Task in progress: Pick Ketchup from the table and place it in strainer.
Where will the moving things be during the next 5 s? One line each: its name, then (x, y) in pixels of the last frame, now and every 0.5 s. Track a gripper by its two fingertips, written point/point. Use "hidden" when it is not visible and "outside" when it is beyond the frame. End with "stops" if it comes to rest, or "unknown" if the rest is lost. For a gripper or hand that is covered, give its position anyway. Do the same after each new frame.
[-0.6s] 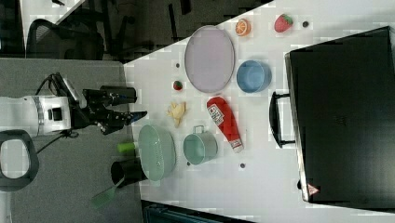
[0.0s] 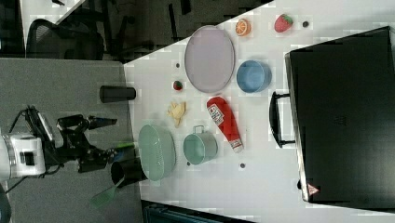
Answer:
red ketchup bottle: (225, 121) (225, 121) (225, 121) (224, 121) (224, 120) (224, 120) (222, 119) (211, 121) (179, 130) (147, 139) (128, 148)
robot gripper: (134, 147)/(117, 121) (163, 135)/(150, 119) (192, 124)/(183, 117) (213, 118)/(205, 116) (222, 119)/(213, 118) (232, 121)/(221, 119) (235, 122)/(224, 120) (225, 124)/(215, 123) (192, 133)/(183, 132) (159, 142)/(151, 142) (139, 152)/(132, 151)

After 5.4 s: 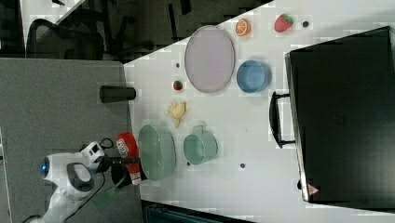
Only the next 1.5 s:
red ketchup bottle: (129, 155) (140, 154) (151, 152) (157, 151)
robot gripper: (139, 160)/(132, 159) (139, 154)/(129, 149) (138, 147)/(126, 139) (137, 144)/(124, 133)

